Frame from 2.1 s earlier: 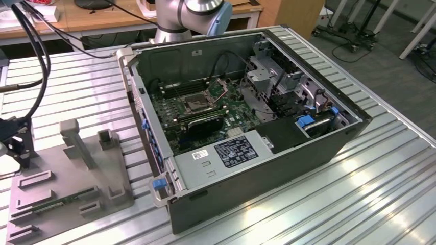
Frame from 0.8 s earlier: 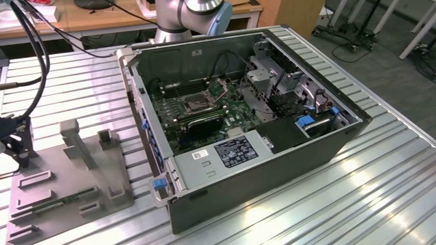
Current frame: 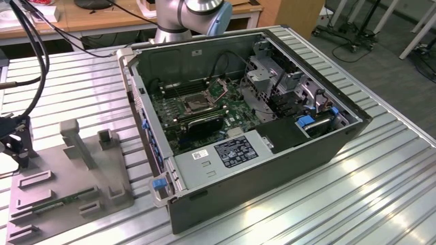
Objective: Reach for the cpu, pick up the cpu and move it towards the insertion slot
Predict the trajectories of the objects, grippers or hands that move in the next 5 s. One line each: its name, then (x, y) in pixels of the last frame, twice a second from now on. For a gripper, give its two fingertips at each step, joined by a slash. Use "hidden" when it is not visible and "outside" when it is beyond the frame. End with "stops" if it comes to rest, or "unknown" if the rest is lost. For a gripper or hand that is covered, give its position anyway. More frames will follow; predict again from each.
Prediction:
cpu chip: (22, 163) (22, 162) (22, 162) (21, 161) (20, 161) (19, 159) (17, 158) (16, 156) (15, 156) stops
gripper: (97, 170)/(72, 174) (97, 170)/(72, 174) (97, 170)/(72, 173) (97, 169)/(71, 173) (96, 169)/(71, 172) (95, 167)/(69, 170) (95, 166)/(69, 170) (94, 165)/(68, 169) (94, 164)/(67, 168) stops

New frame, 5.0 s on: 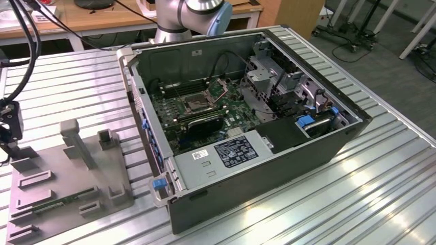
cpu chip: (14, 154) (12, 153) (11, 152) (11, 151) (10, 150) (9, 149) (9, 149) (7, 148) (6, 147) (5, 145) (3, 144)

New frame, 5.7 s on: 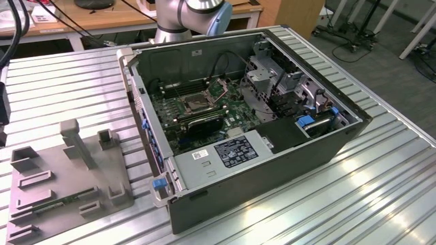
gripper: (87, 153)/(59, 157) (86, 151)/(58, 155) (86, 151)/(58, 154) (86, 150)/(57, 154) (85, 150)/(57, 153) (85, 149)/(56, 153) (85, 148)/(56, 152) (84, 148)/(55, 151) (84, 147)/(55, 150) stops

